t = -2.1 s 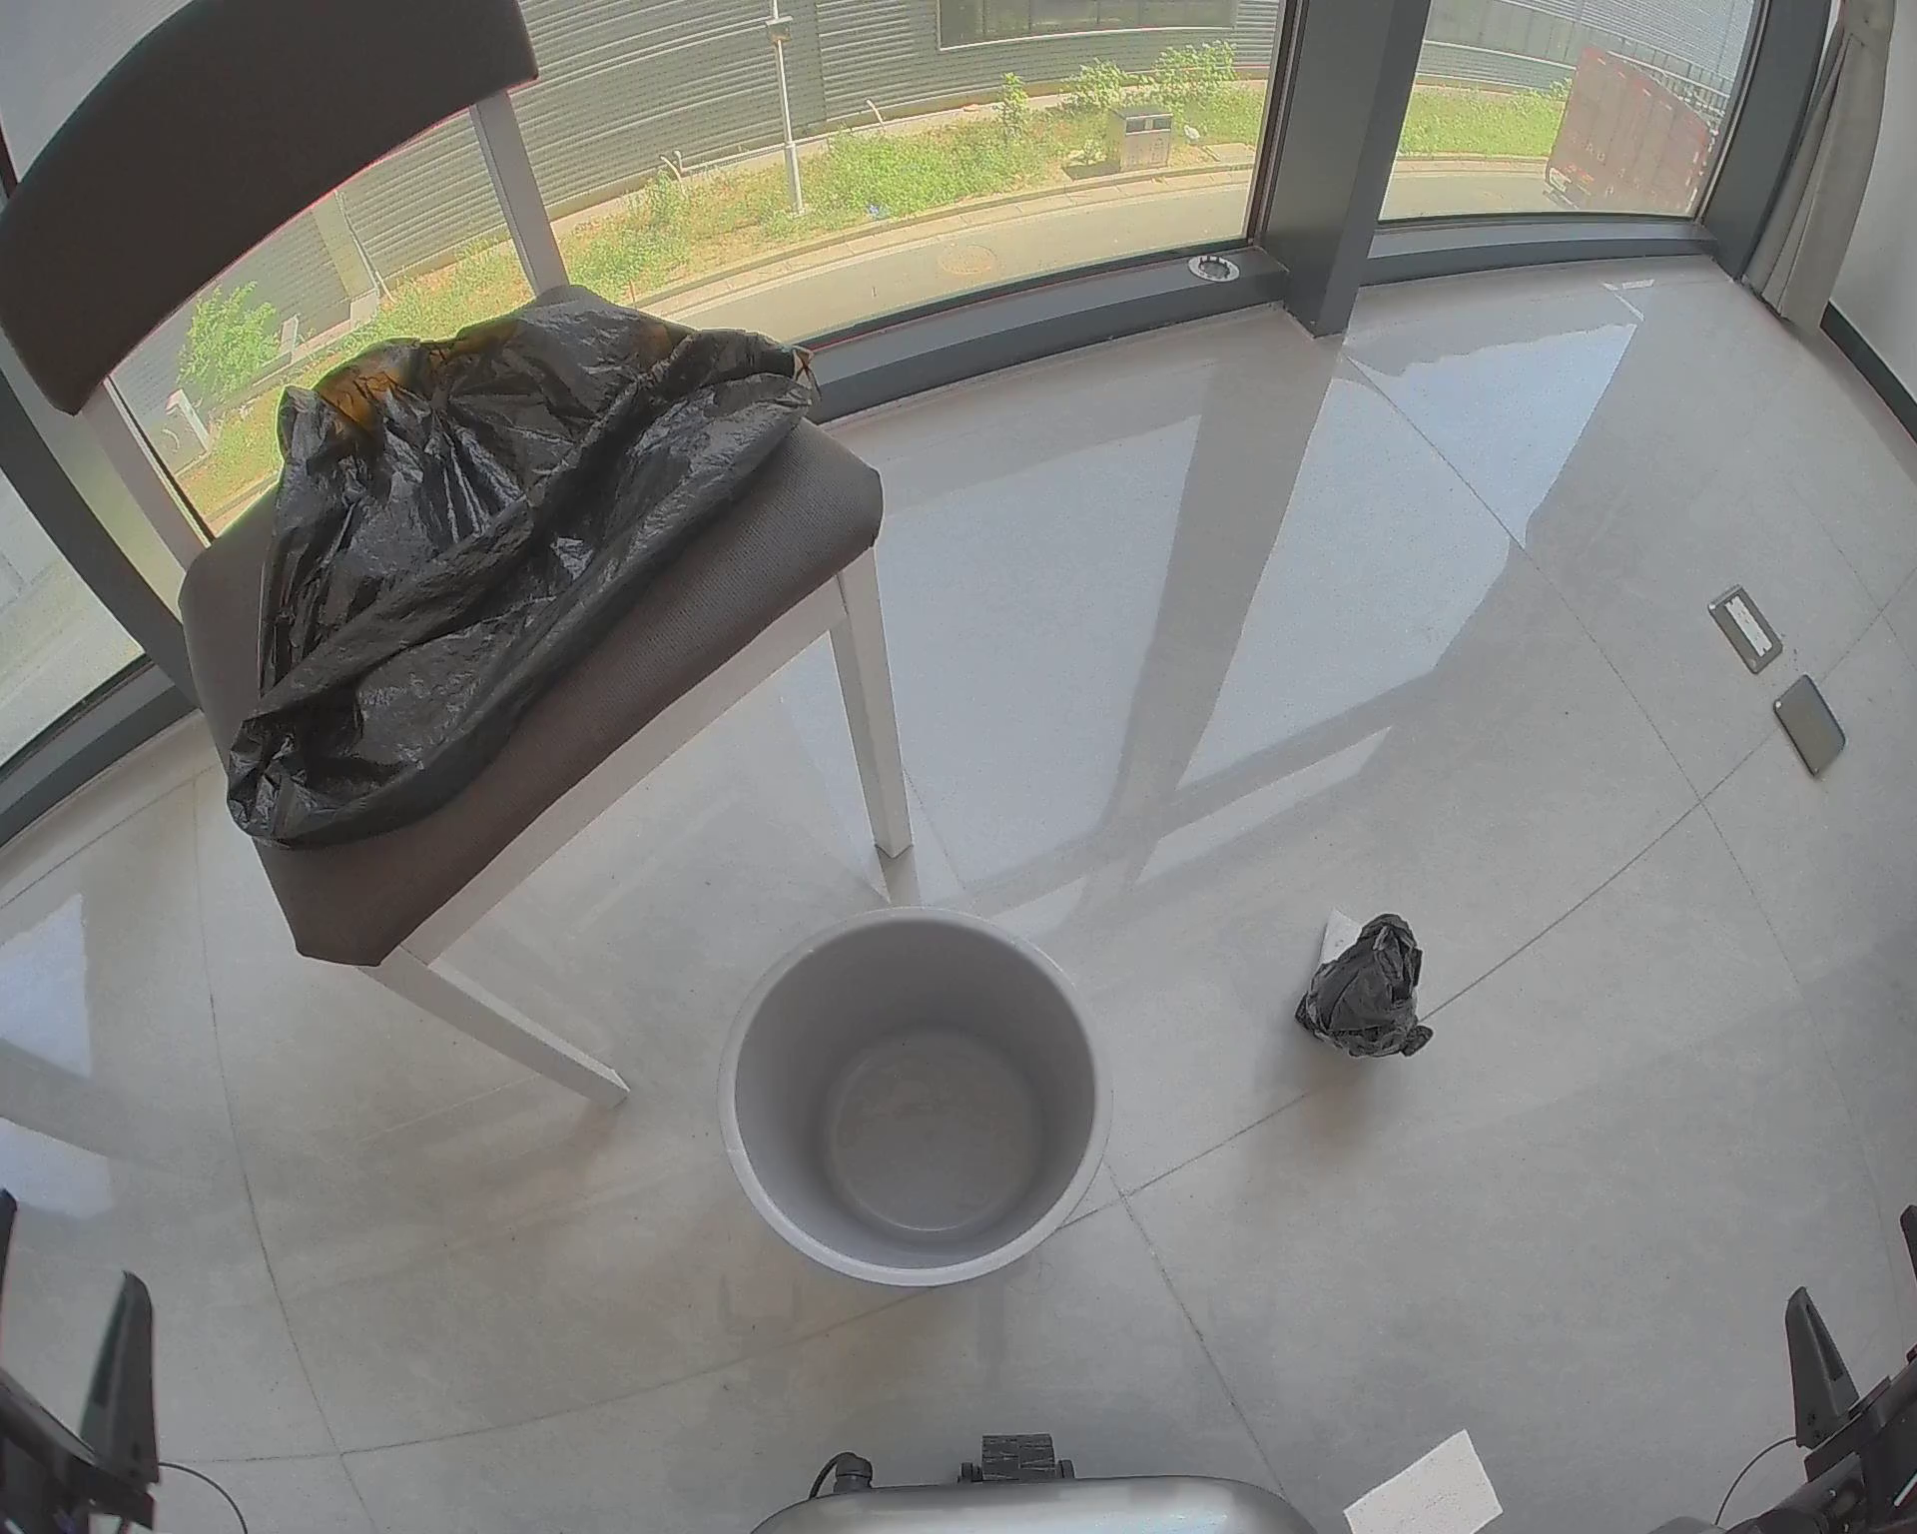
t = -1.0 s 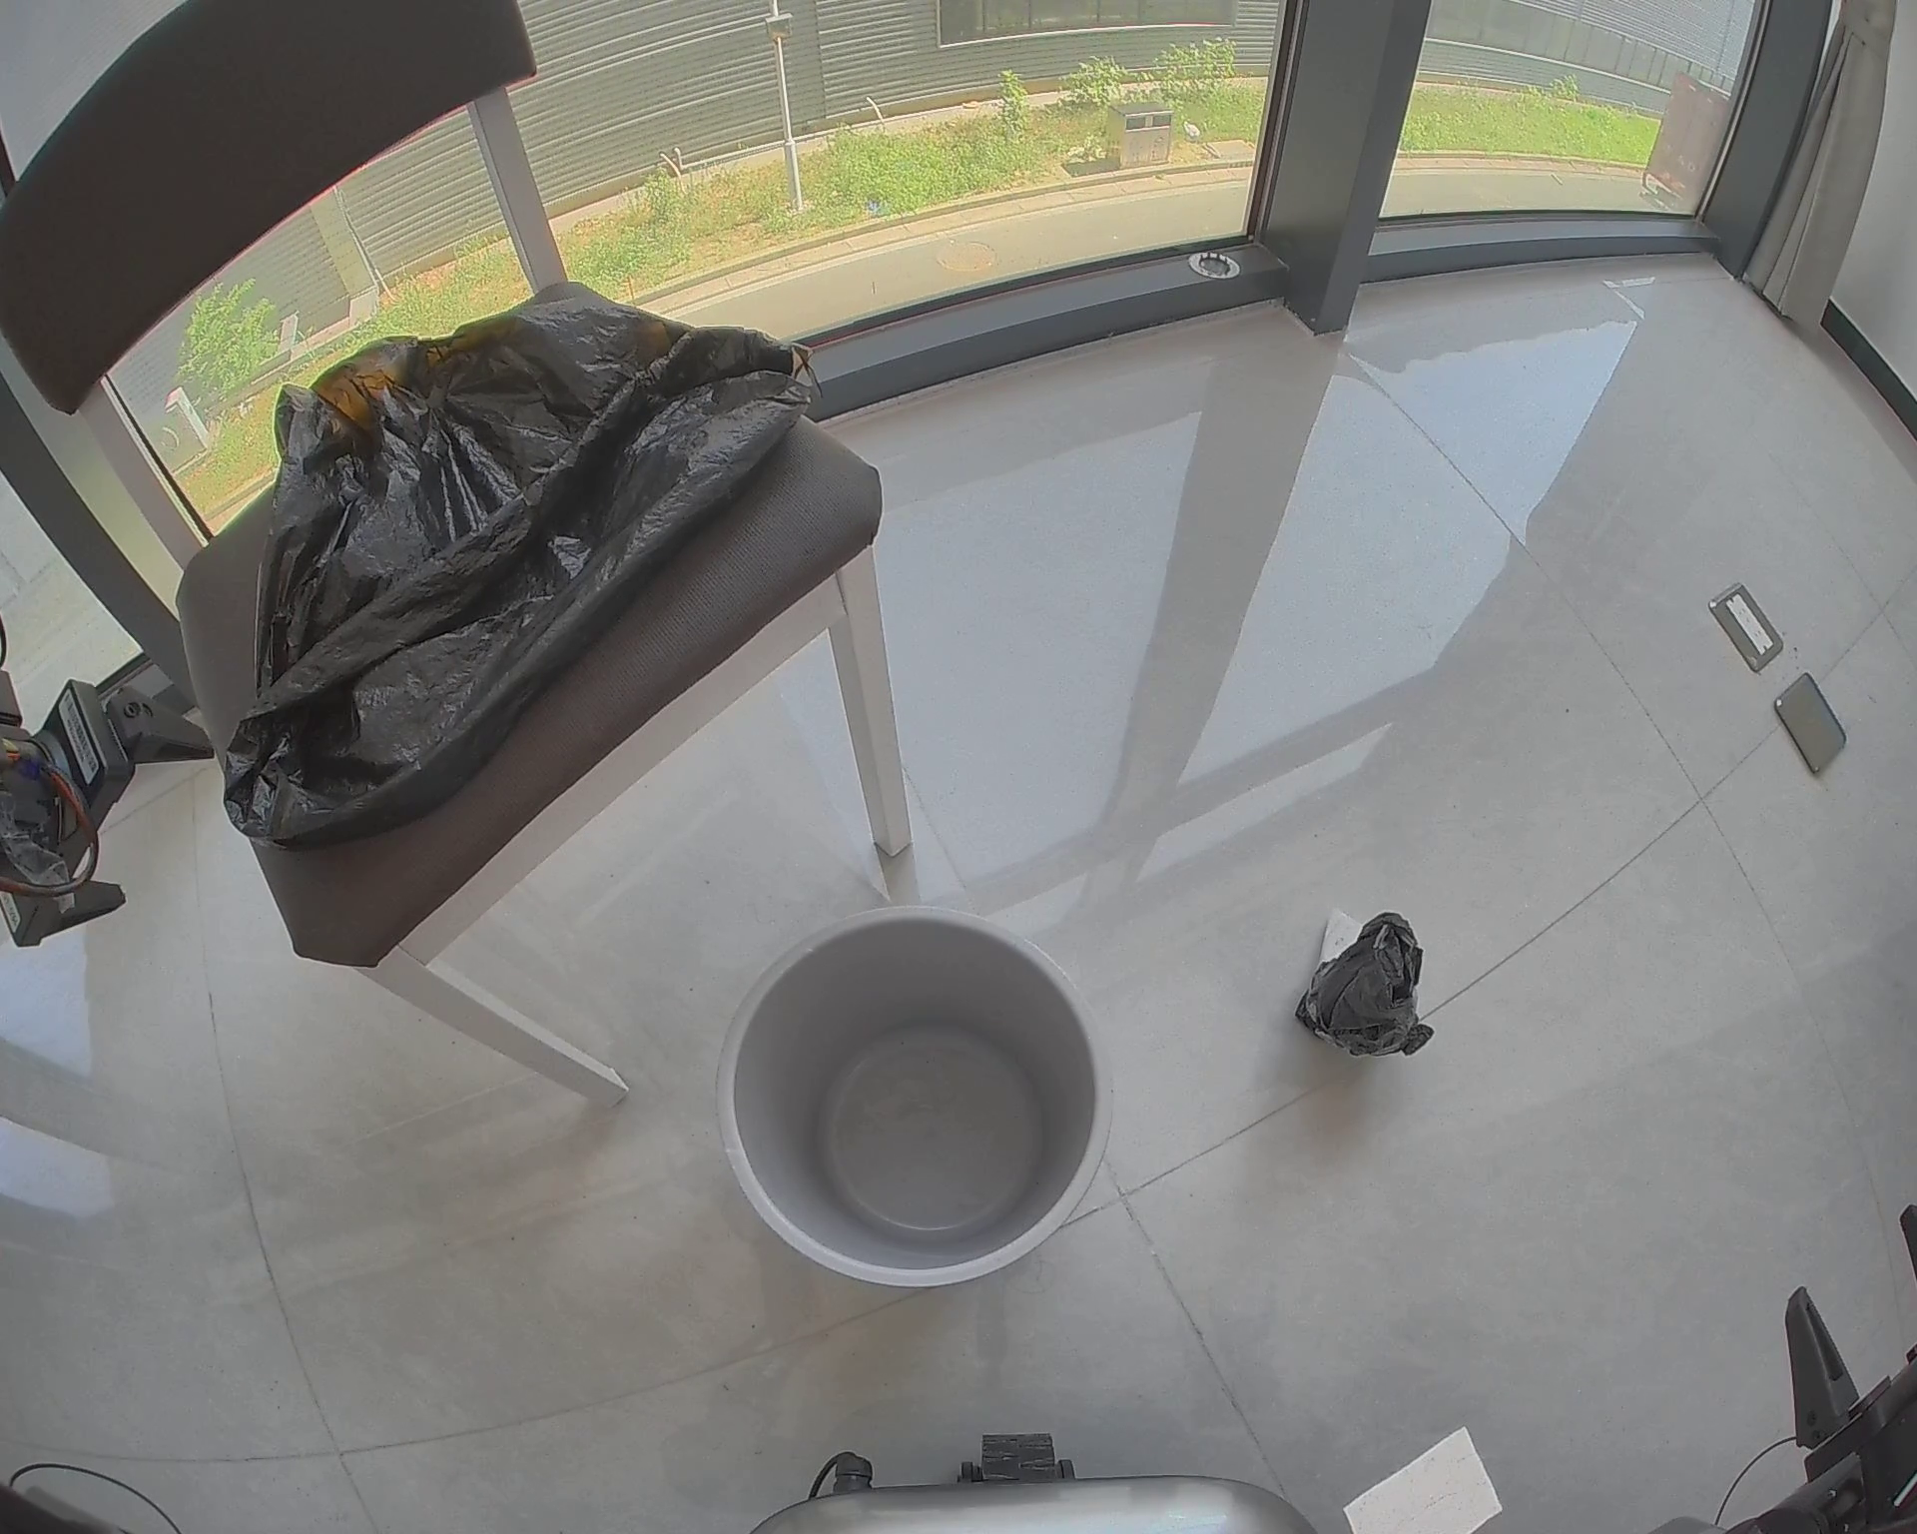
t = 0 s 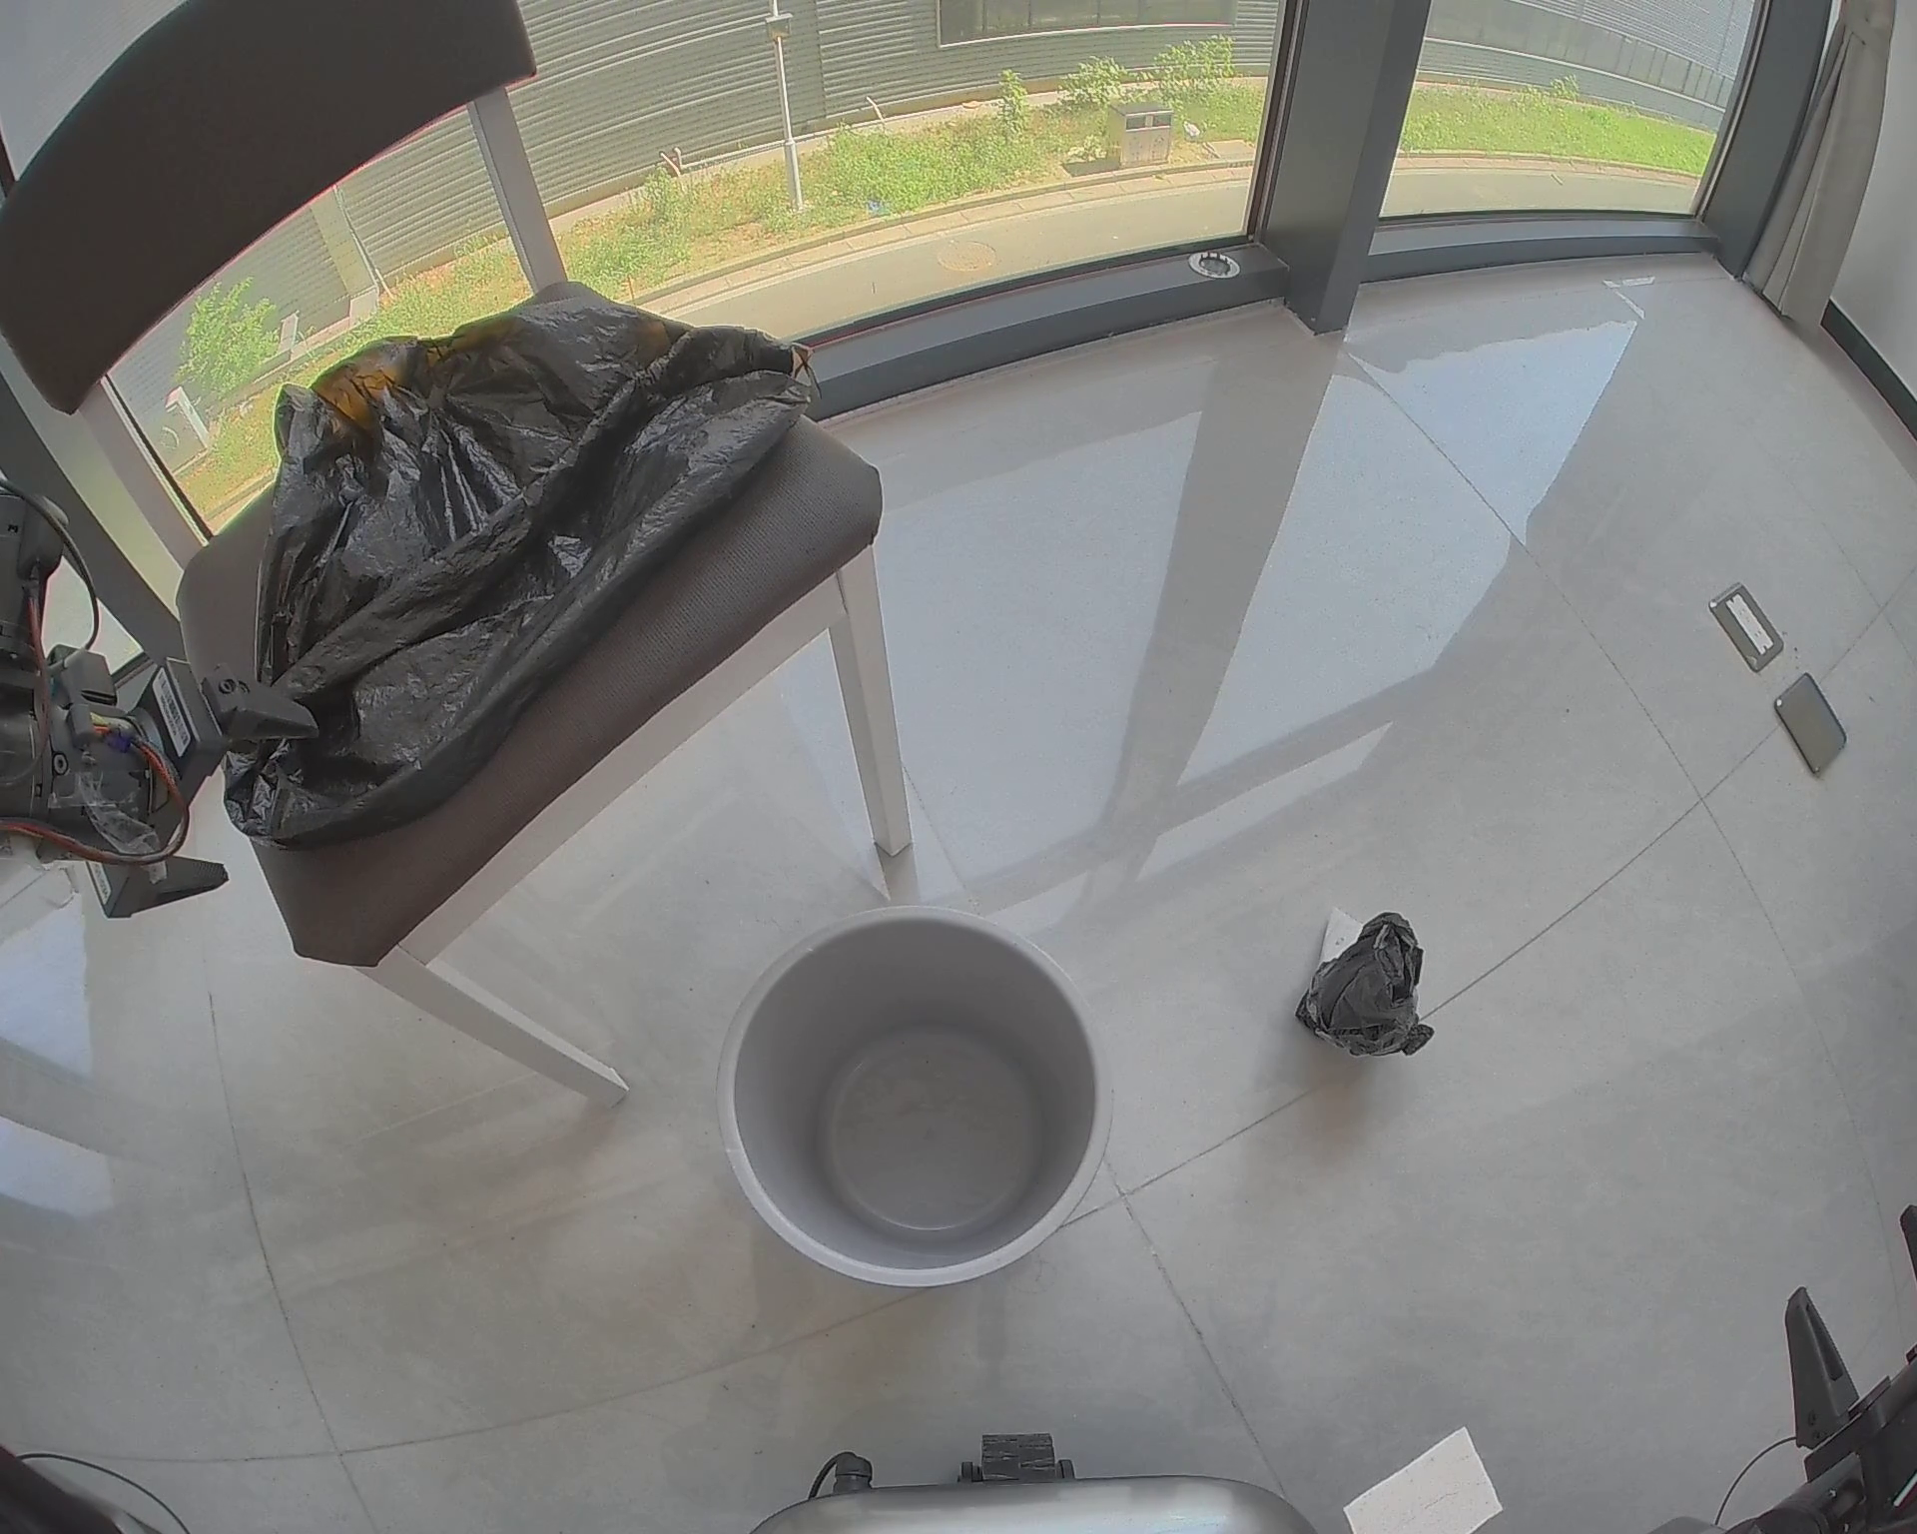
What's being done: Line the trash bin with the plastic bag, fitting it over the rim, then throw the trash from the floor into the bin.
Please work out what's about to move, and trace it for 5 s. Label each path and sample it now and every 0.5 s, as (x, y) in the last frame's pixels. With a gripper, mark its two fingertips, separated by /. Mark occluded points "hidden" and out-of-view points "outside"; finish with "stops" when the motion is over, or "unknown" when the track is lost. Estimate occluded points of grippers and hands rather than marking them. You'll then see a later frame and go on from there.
black plastic bin liner: (494, 545) (494, 545) (494, 545) (494, 548) (500, 542) (509, 527) (527, 551) (635, 683) (652, 812) (690, 774) (731, 637)
robot's left gripper: (226, 872)/(315, 741) (238, 886)/(329, 759) (235, 863)/(327, 739) (269, 829)/(289, 802) (270, 808)/(274, 803) (303, 738)/(309, 733) (323, 723)/(329, 721) (351, 794)/(358, 796) (377, 692)/(384, 694) (444, 593)/(451, 595) (568, 326)/(579, 323)
robot's right gripper: (1802, 1290)/(1905, 1217) (1802, 1290)/(1905, 1217) (1802, 1290)/(1905, 1217) (1802, 1290)/(1905, 1217) (1802, 1290)/(1905, 1217) (1803, 1290)/(1905, 1217) (1787, 1309)/(1896, 1217) (1831, 1273)/outside (1834, 1161)/(1901, 1066) (1738, 1058)/(1828, 952) (1532, 1040)/(1631, 917)

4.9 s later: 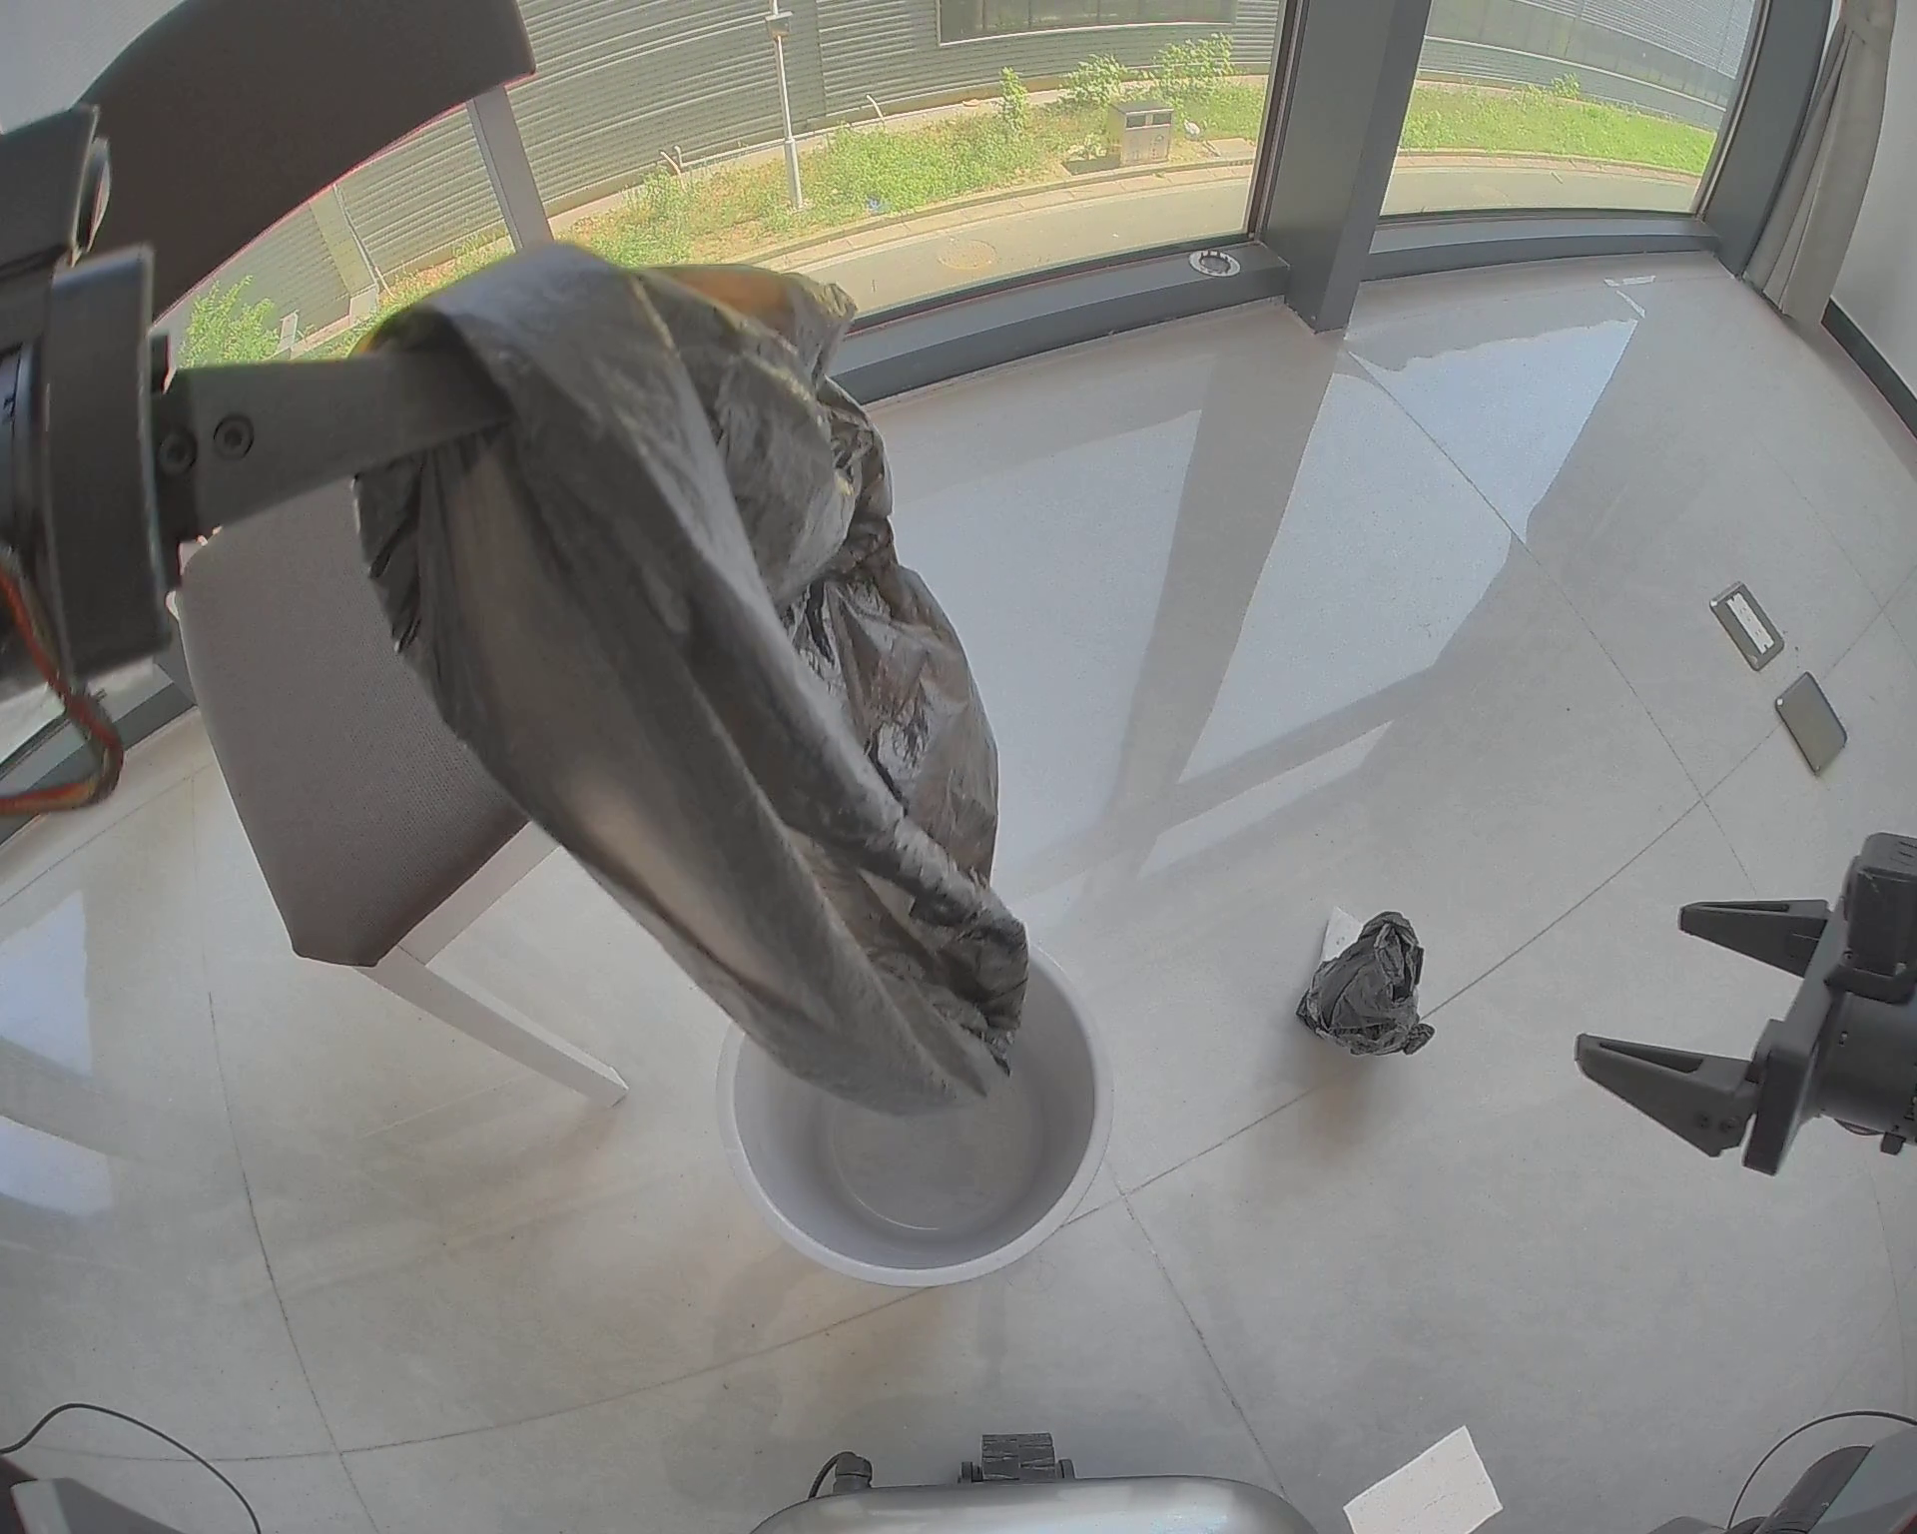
black plastic bin liner: (719, 659) (779, 548) (790, 506) (809, 464) (846, 427) (849, 431) (848, 430) (871, 779) (887, 1192) (913, 1248) (933, 1185)
robot's left gripper: (536, 373)/(546, 371) (632, 215)/(644, 210) (649, 159)/(662, 153) (731, 71)/(745, 63) (803, 46)/(818, 38) (803, 23)/(818, 15) (799, 31)/(814, 23) (706, 574)/(720, 574) (565, 1156)/(575, 1160) (667, 1231)/(678, 1234) (700, 1129)/(709, 1129)
robot's right gripper: (1572, 1044)/(1670, 923) (1342, 971)/(1456, 853) (1126, 911)/(1260, 811) (1020, 880)/(1159, 795) (977, 823)/(1120, 755) (939, 861)/(1084, 791) (1028, 847)/(1035, 844) (1196, 1082)/(1202, 1076) (1258, 1330)/(1263, 1322) (1188, 1310)/(1193, 1304) (1192, 1236)/(1197, 1231)

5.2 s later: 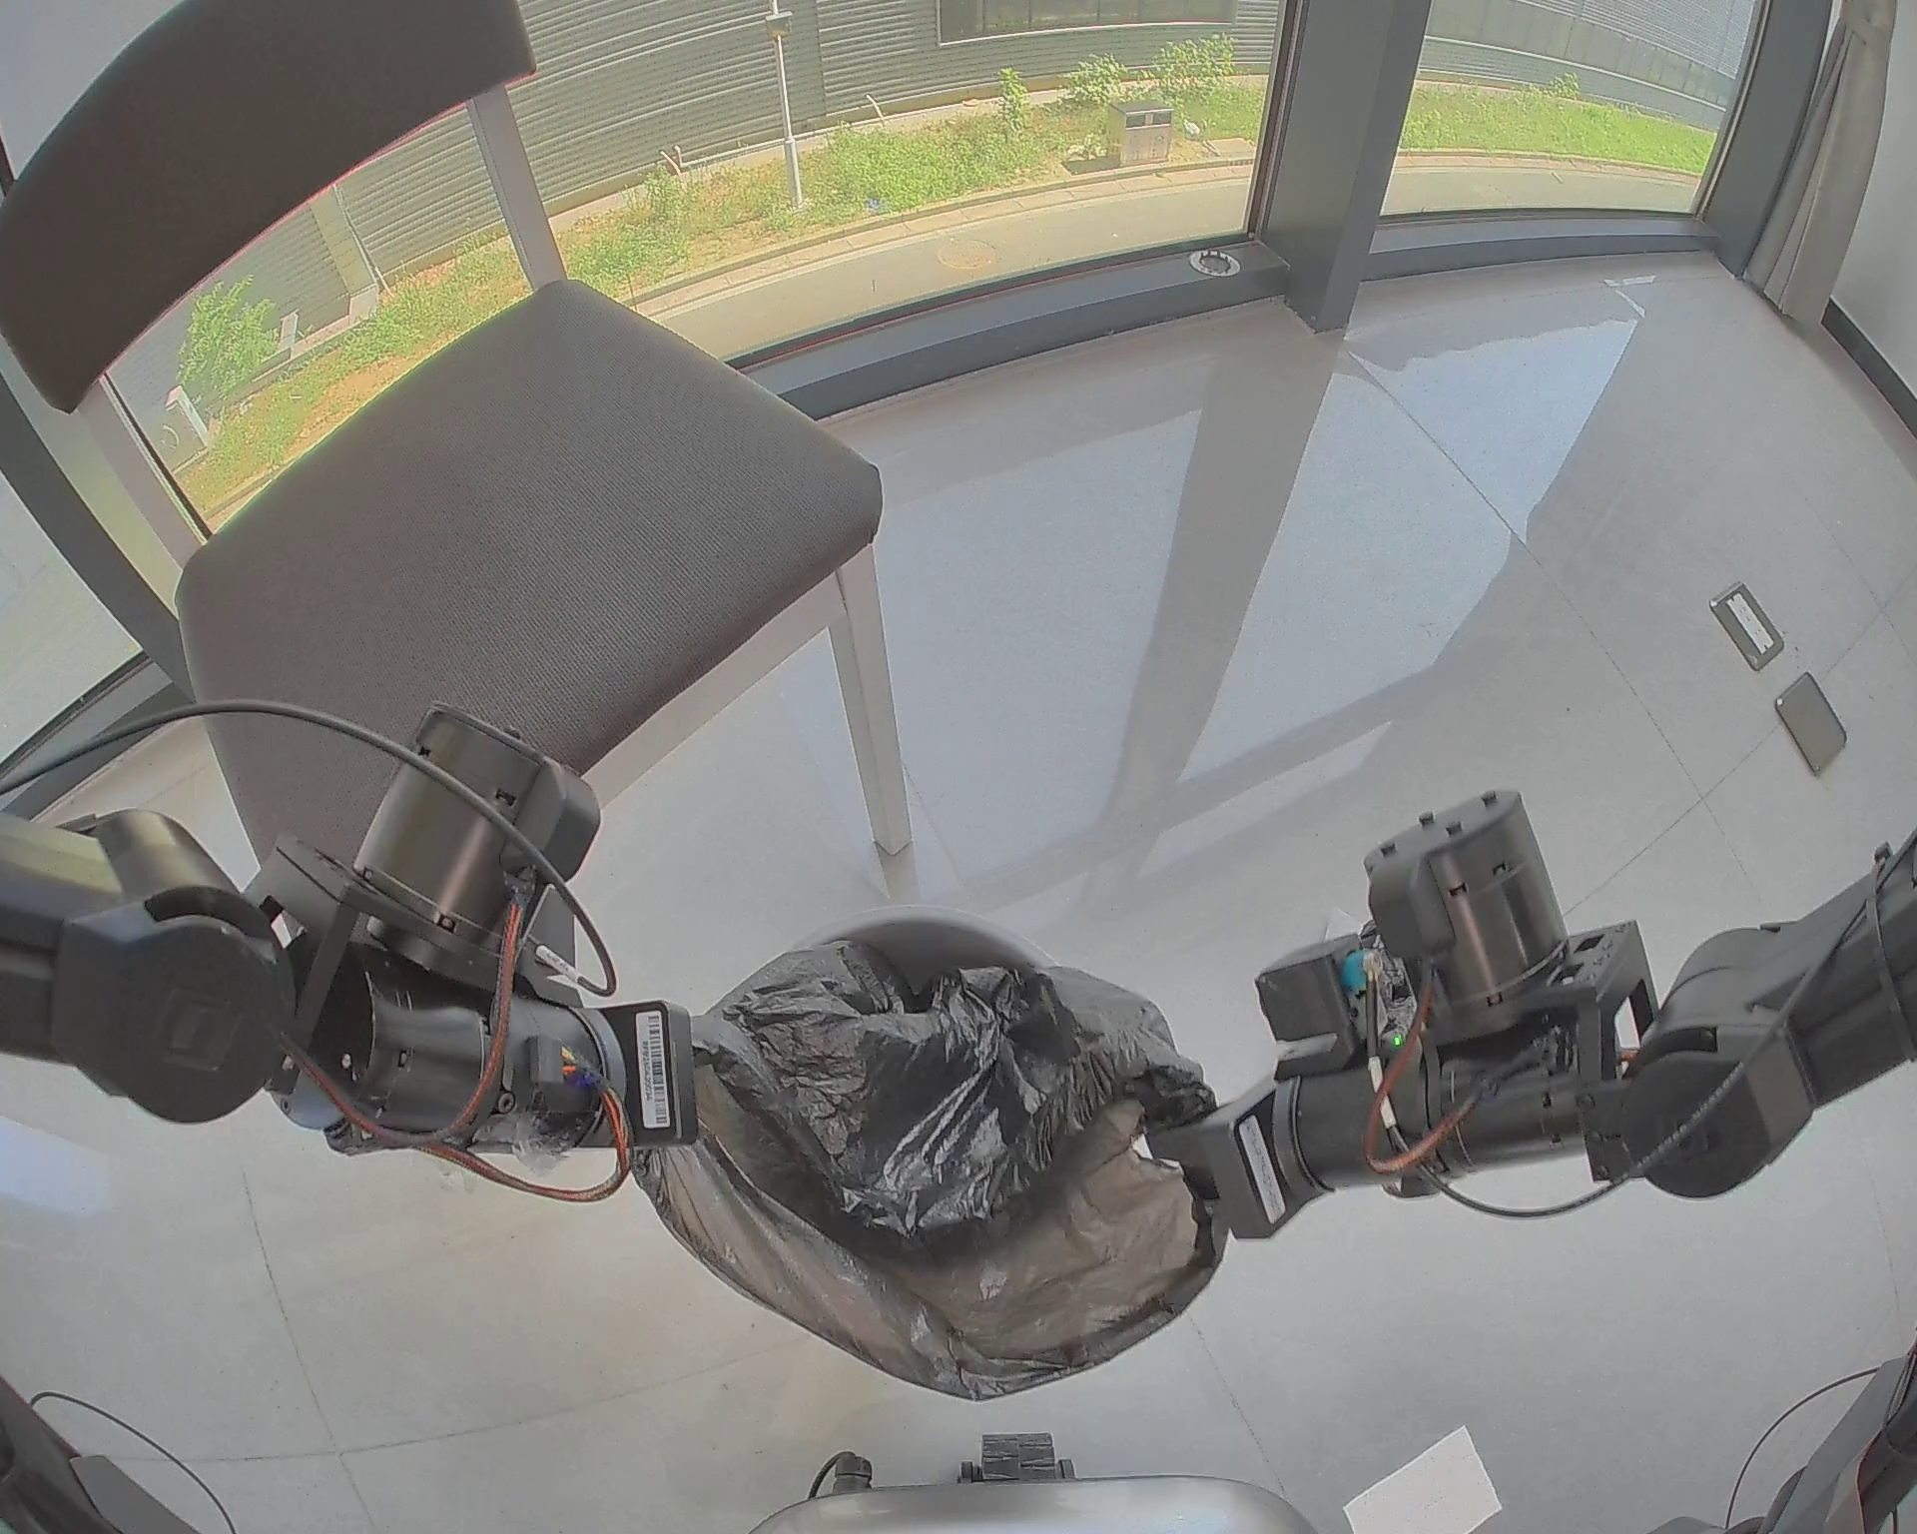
black plastic bin liner: (940, 1160) (929, 1127) (972, 1113) (948, 1127) (929, 1134) stops
robot's left gripper: (666, 1101)/(674, 1101) (624, 1076)/(632, 1075) (702, 1070)/(709, 1068) (651, 1097)/(658, 1095) (655, 1071)/(662, 1070) (626, 1095)/(632, 1094) (578, 1085)/(696, 1056) (548, 1067)/(702, 1028) (531, 1058)/(693, 1029) (542, 1034)/(707, 1003) (531, 1019)/(696, 987)
robot's right gripper: (1152, 1132)/(1158, 1128) (1197, 1093)/(1202, 1091) (1222, 1066)/(1228, 1064) (1191, 1108)/(1199, 1105) (1170, 1098)/(1295, 1040) (1121, 1087)/(1247, 1013) (1110, 1089)/(1237, 1013) (1022, 1111)/(1137, 996) (894, 1212)/(973, 1064) (877, 1245)/(941, 1096) (877, 1247)/(937, 1107)

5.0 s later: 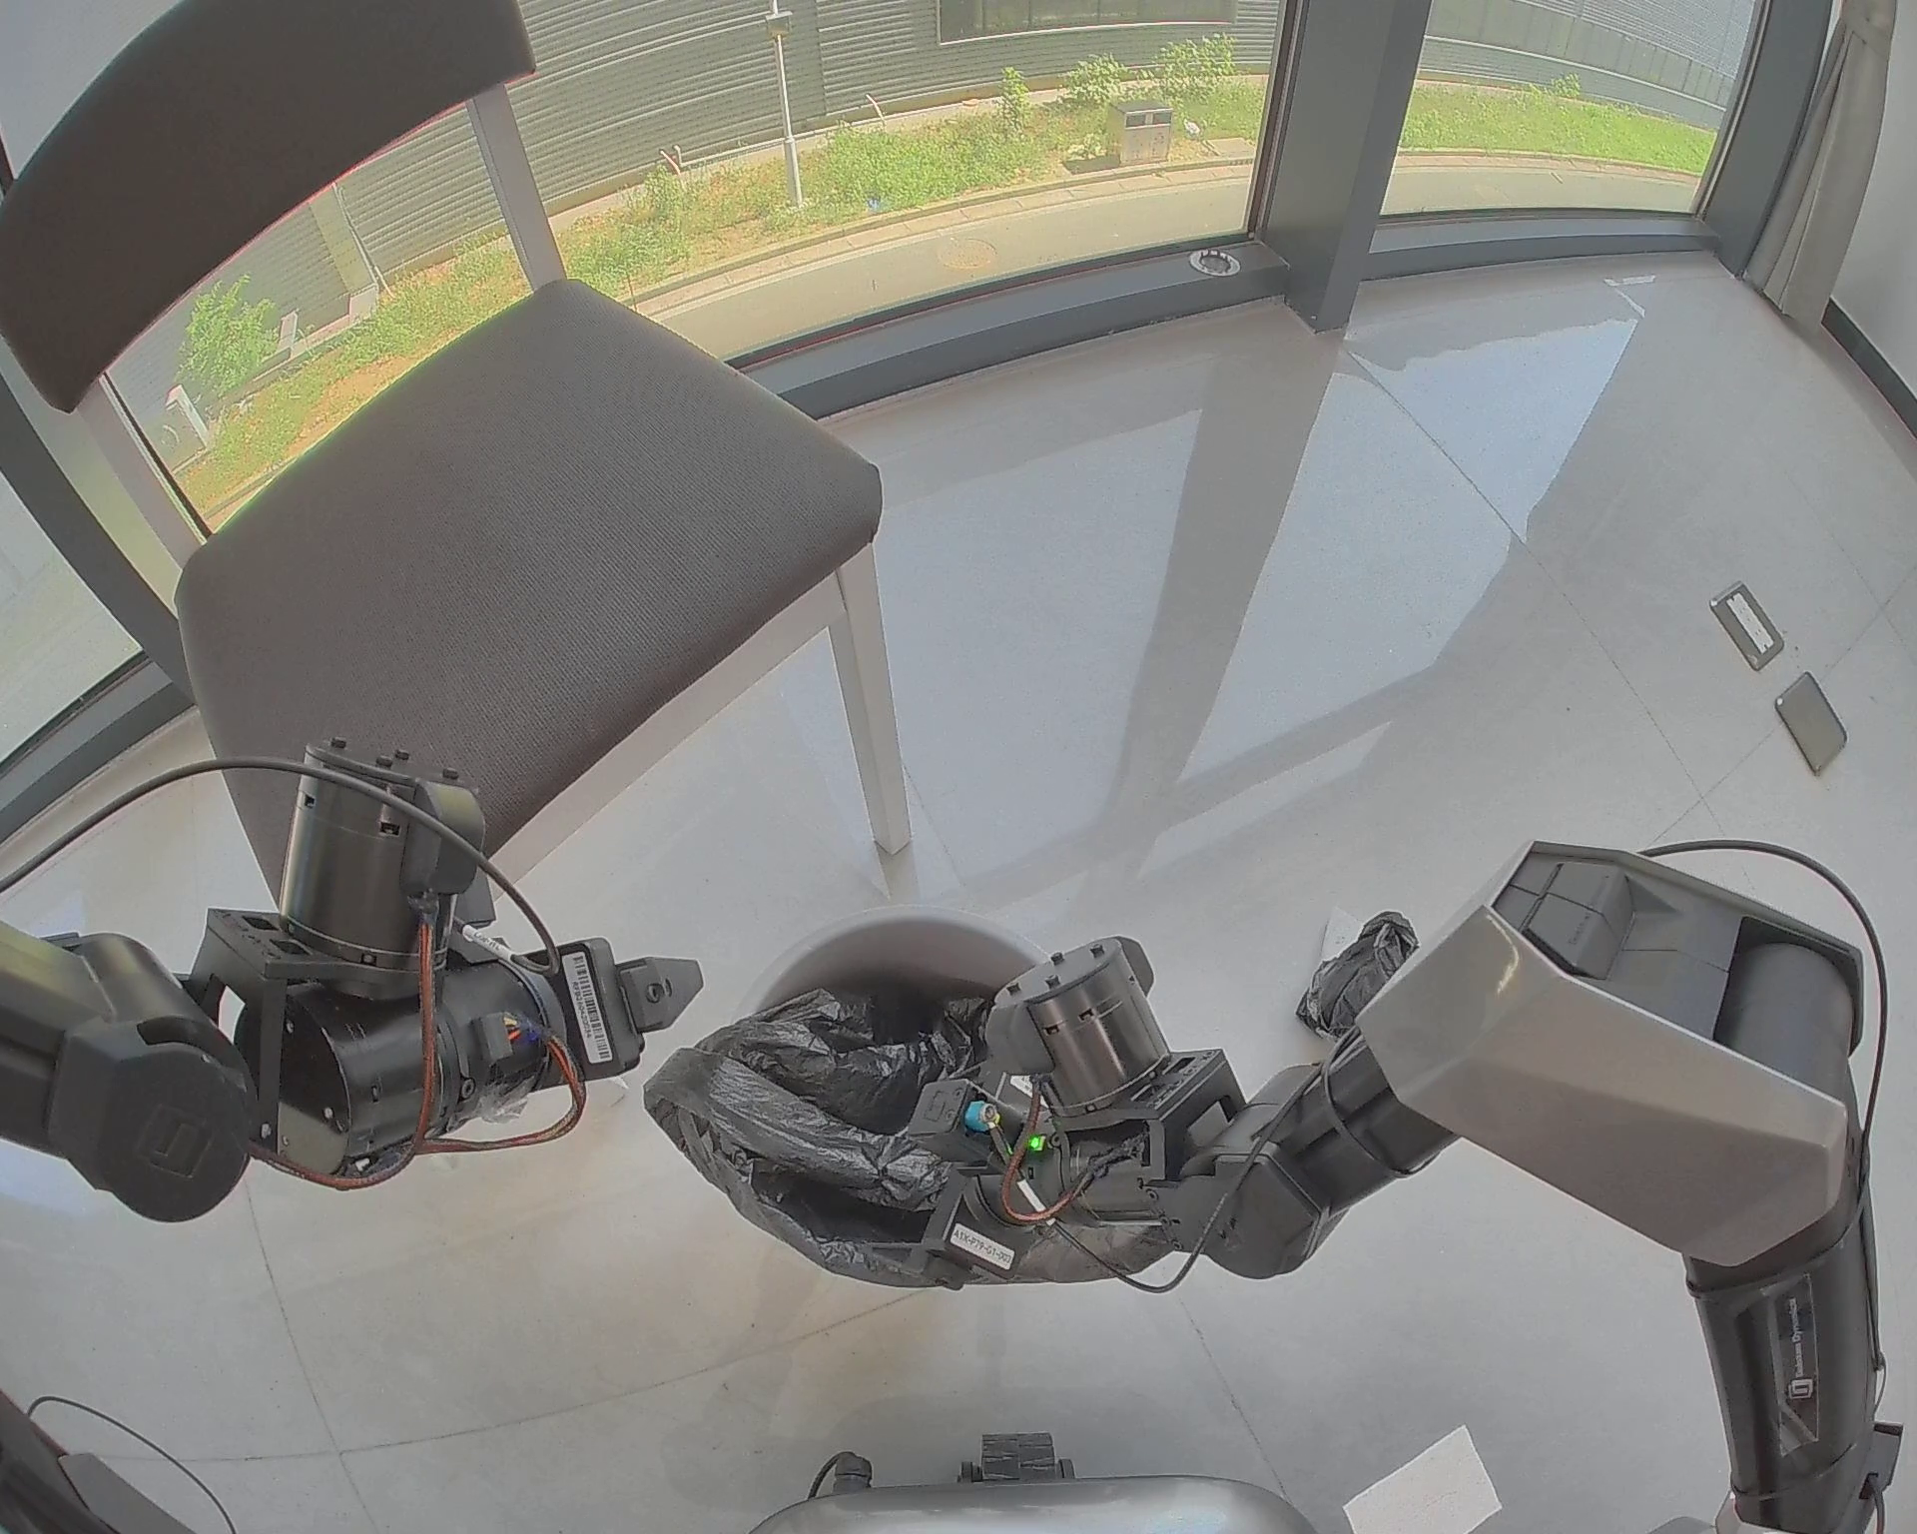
robot's left gripper: (531, 1019)/(696, 987) (522, 1007)/(687, 976) (521, 1006)/(685, 973) (516, 1016)/(680, 986) (503, 1029)/(666, 1000) stops
robot's right gripper: (877, 1247)/(937, 1107) (881, 1220)/(941, 1085) (903, 1154)/(906, 1148) (886, 1002)/(889, 996) (918, 829)/(922, 823) (908, 1015)/(985, 893) (880, 1096)/(959, 952) (877, 1133)/(950, 995) (893, 1106)/(928, 1040) (904, 1035)/(908, 1029) (920, 892)/(924, 886)

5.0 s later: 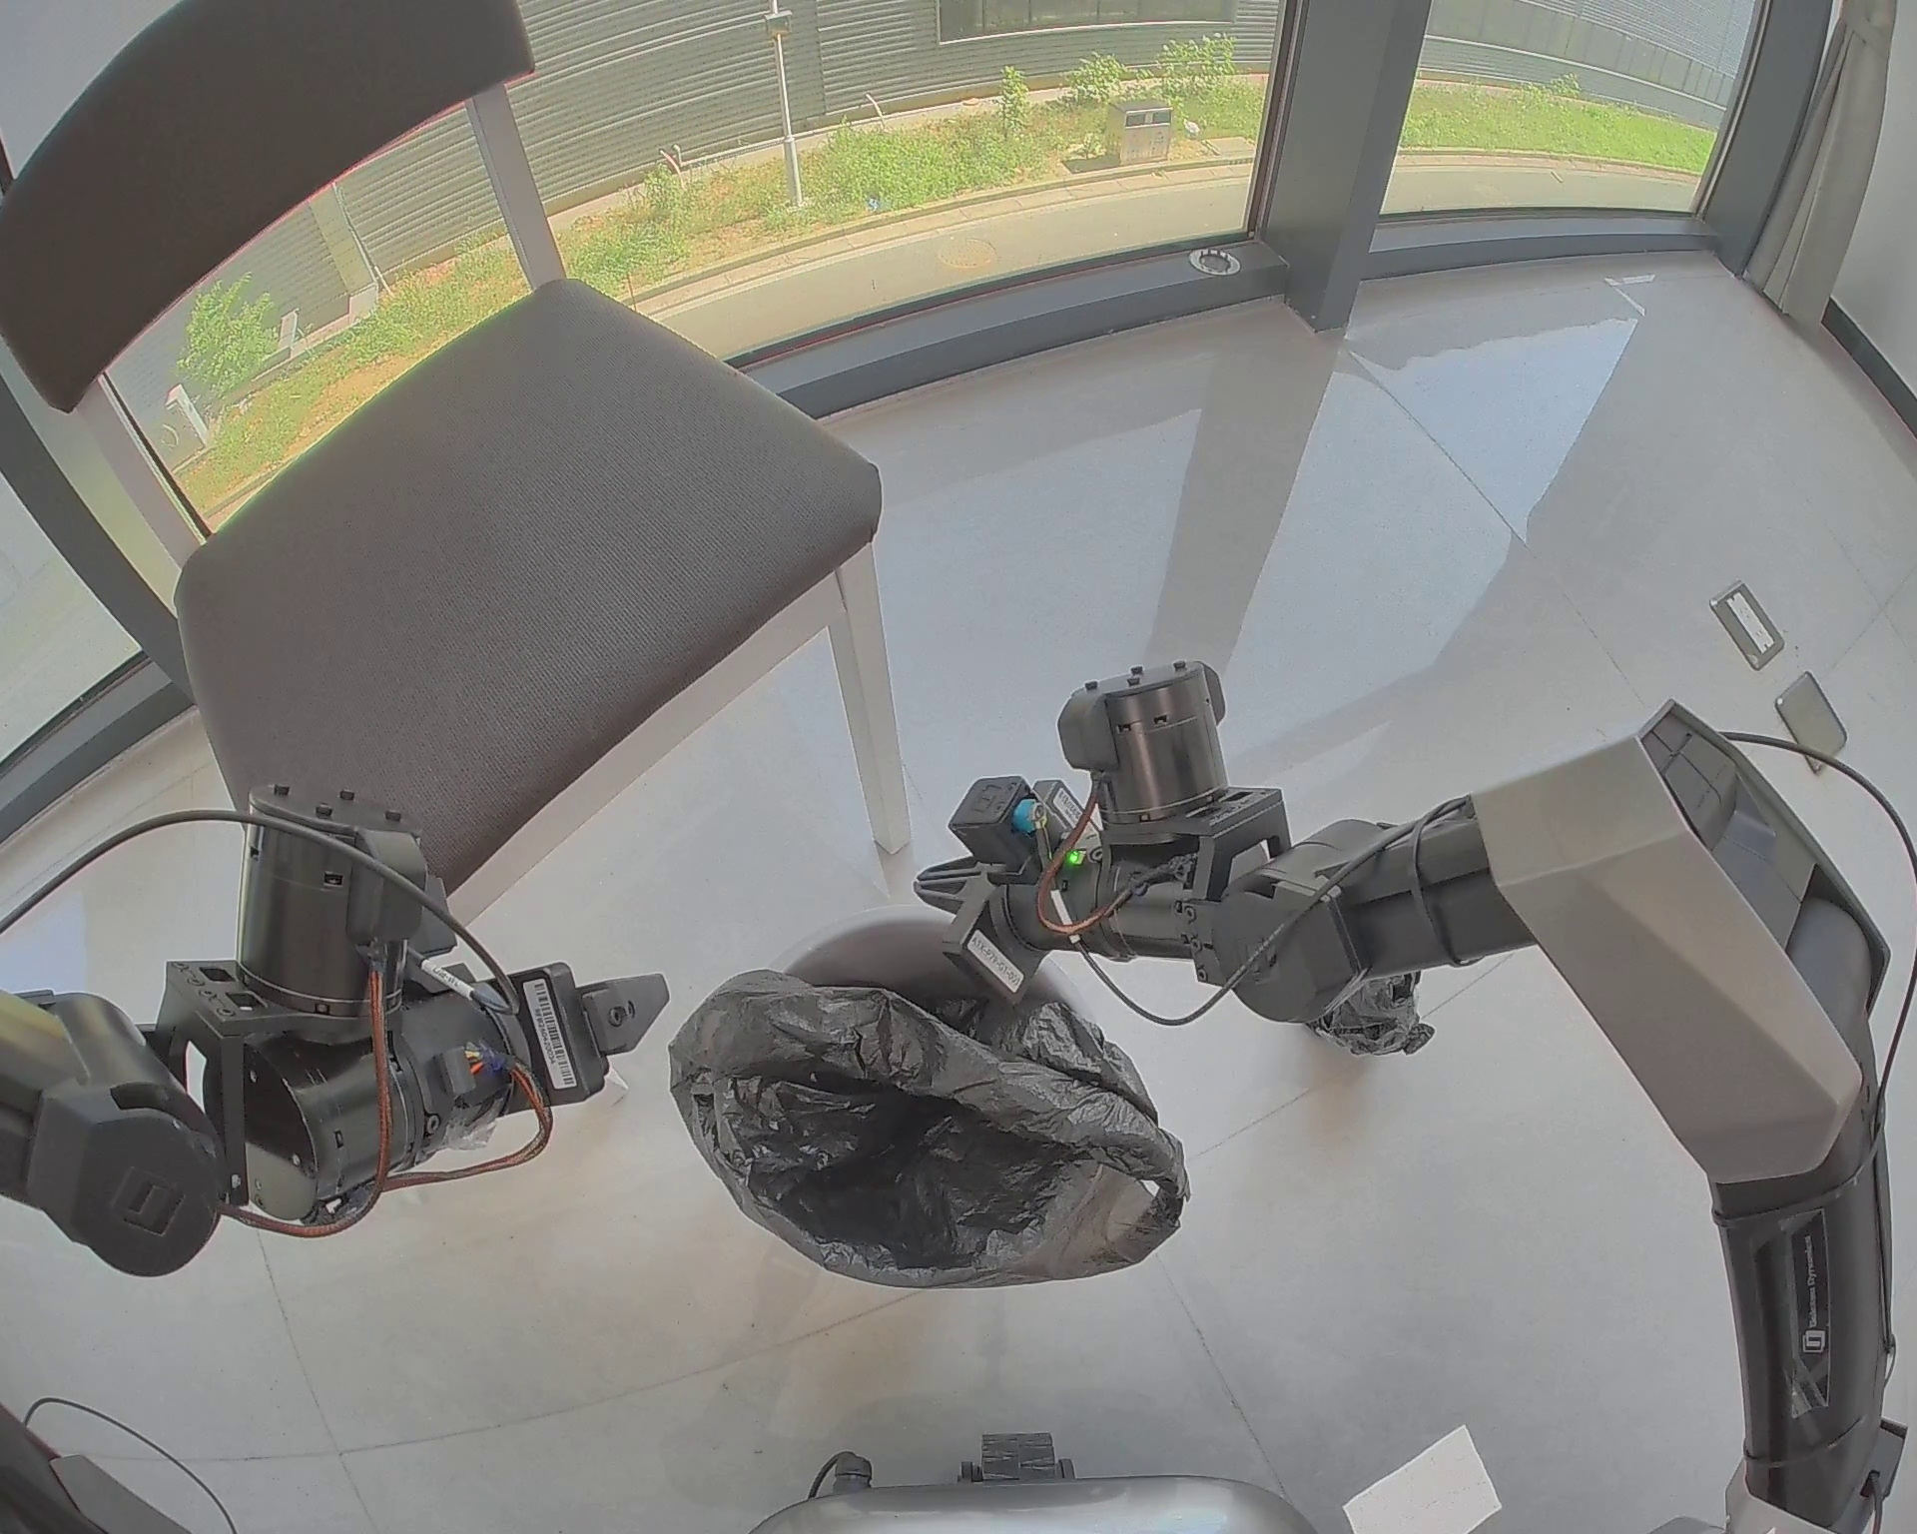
black plastic bin liner: (926, 1129) (926, 1129) (926, 1129) (924, 1128) (923, 1104) (923, 1071) stops
robot's left gripper: (502, 1029)/(663, 999) (499, 1029)/(661, 998) (494, 1023)/(656, 991) (493, 1025)/(655, 993) (492, 1031)/(654, 1001) (485, 1043)/(647, 1014) (481, 1044)/(642, 1014) (491, 1042)/(656, 1023) (563, 1096)/(742, 1112) (604, 1089)/(784, 1119) (589, 1085)/(766, 1111)
robot's right gripper: (920, 892)/(924, 886) (872, 1039)/(952, 900) (871, 1110)/(943, 977) (907, 1046)/(910, 1040) (902, 946)/(905, 941) (937, 822)/(941, 817) (942, 808)/(946, 802) (1001, 911)/(1017, 892) (1189, 956)/(1292, 861) (1341, 951)/(1436, 876) (1348, 977)/(1438, 913)

